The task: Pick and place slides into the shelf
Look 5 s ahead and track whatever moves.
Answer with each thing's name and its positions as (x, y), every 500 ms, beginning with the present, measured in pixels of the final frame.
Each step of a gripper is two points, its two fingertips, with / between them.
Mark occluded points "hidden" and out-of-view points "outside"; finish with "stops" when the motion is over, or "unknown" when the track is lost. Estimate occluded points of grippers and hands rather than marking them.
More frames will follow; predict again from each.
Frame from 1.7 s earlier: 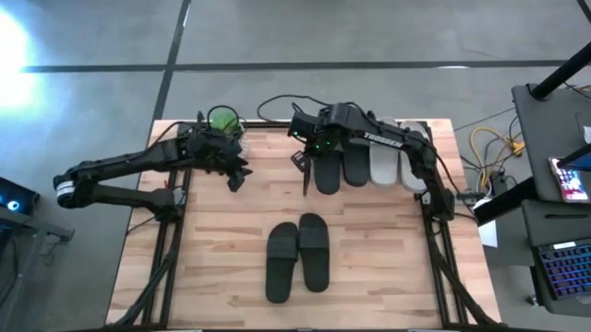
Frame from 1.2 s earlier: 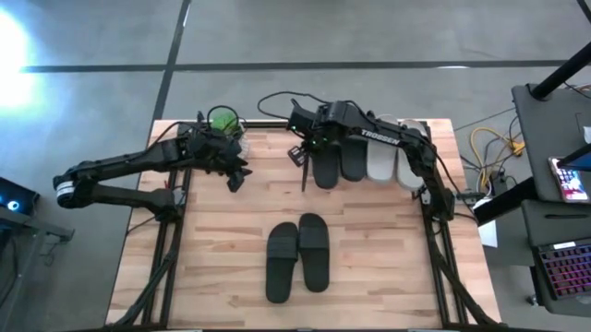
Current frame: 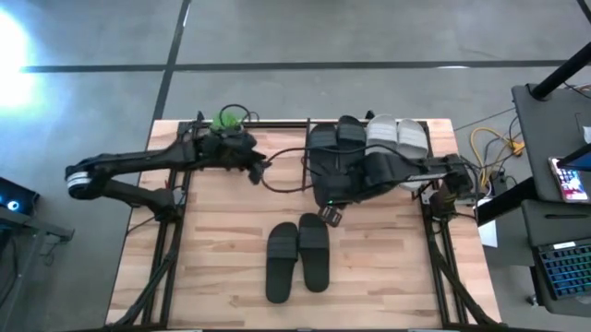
robot's left gripper: (266, 157)/(271, 163) (291, 157)/(295, 161) (302, 161)/(306, 165) (305, 169)/(308, 173) (306, 175)/(309, 179) (307, 180)/(310, 184) stops
robot's right gripper: (331, 194)/(333, 191) (332, 175)/(333, 174) (334, 158)/(336, 156) (335, 158)/(336, 157) (328, 163)/(330, 162) (323, 157)/(325, 156) (328, 188)/(329, 186) (334, 211)/(335, 209) (331, 202)/(332, 200) stops

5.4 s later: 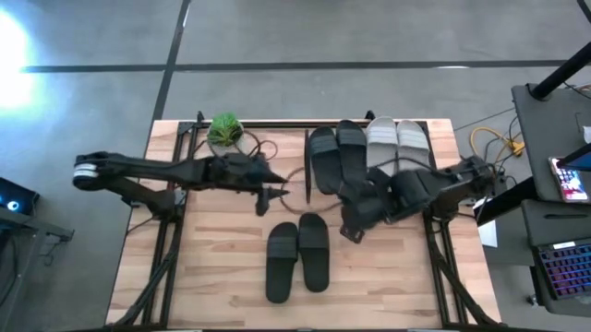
black slide sandal: (314, 252) (314, 252) (314, 252) (314, 252) (314, 252) (313, 251) (322, 260) (344, 262) (348, 258) (359, 249) (370, 240)
robot's left gripper: (286, 182)/(288, 190) (256, 203)/(259, 211) (243, 235)/(244, 242) (235, 233)/(237, 240) stops
robot's right gripper: (347, 210)/(352, 201) (355, 237)/(362, 222) (327, 276)/(334, 262) (317, 259)/(324, 247) (309, 245)/(314, 236) (311, 233)/(313, 231) (328, 239)/(328, 239) (353, 247)/(353, 247) (340, 247)/(340, 247) (357, 238)/(357, 238) (379, 222)/(379, 222)

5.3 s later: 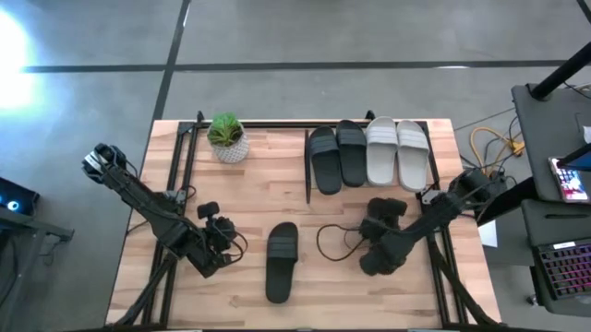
black slide sandal: (377, 234) (385, 227) (391, 223) stops
robot's left gripper: (234, 227)/(236, 235) (236, 223)/(238, 230) (237, 220)/(240, 227) (237, 220)/(239, 227) (237, 221)/(238, 228) (233, 224)/(235, 231) (231, 227)/(232, 234) (227, 233)/(229, 240) (224, 240)/(225, 248) (216, 254)/(215, 262) (215, 254)/(213, 262)
robot's right gripper: (382, 215)/(382, 215) (393, 207)/(394, 205) (394, 210)/(397, 202) (397, 243)/(402, 232) (334, 300)/(346, 297) (288, 289)/(295, 291) (262, 286)/(270, 290) (263, 268)/(270, 271) (275, 261)/(284, 262) (259, 277)/(268, 270) (267, 261)/(273, 265)

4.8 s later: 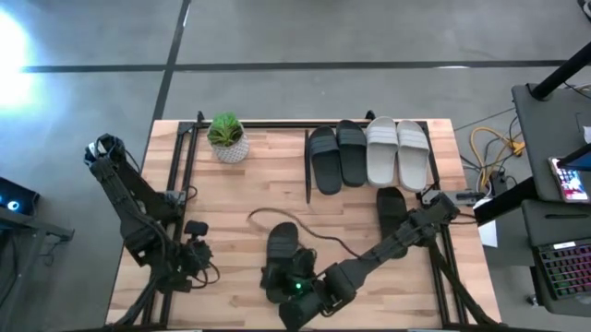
black slide sandal: (281, 262) (281, 262) (281, 262) (281, 259) (282, 250) (290, 252) (322, 262) (347, 255) (361, 248) (358, 246) (352, 243)
robot's right gripper: (263, 269)/(272, 271) (266, 267)/(271, 270) (269, 257)/(274, 260) (272, 245)/(278, 247) (273, 236)/(276, 237) (275, 244)/(275, 244) (312, 257)/(313, 257) (336, 250)/(336, 250) (348, 236)/(349, 236) (347, 232)/(352, 233) (343, 241)/(355, 243)

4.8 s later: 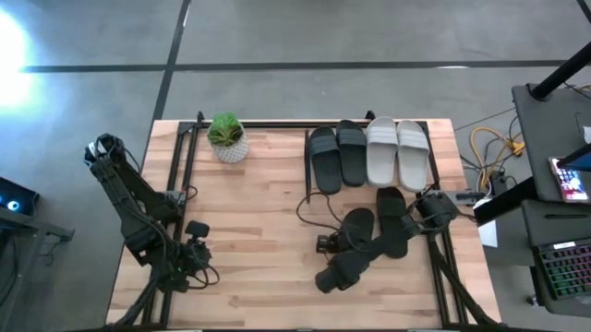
robot's right gripper: (338, 235)/(349, 237) (343, 254)/(356, 254) (329, 303)/(337, 303) (315, 298)/(315, 298) (333, 285)/(333, 285) (324, 297)/(324, 297) (316, 275)/(316, 275) (286, 324)/(286, 324) outside (340, 294)/(340, 294) (337, 307)/(337, 307)

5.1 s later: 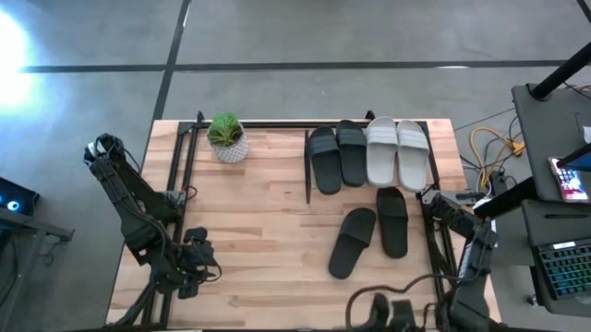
black slide sandal: (352, 243) (352, 243) (352, 243) (352, 243) (352, 243) (353, 240) (355, 236) (357, 231) (358, 225) (359, 219) (359, 215)
robot's right gripper: (331, 330)/(331, 330) outside (329, 316)/(329, 316) (340, 296)/(340, 296) (331, 288)/(331, 288) (350, 274)/(350, 274) (368, 268)/(368, 268) (369, 273)/(369, 273) (357, 277)/(357, 277) (362, 253)/(362, 253) (365, 258)/(365, 258)

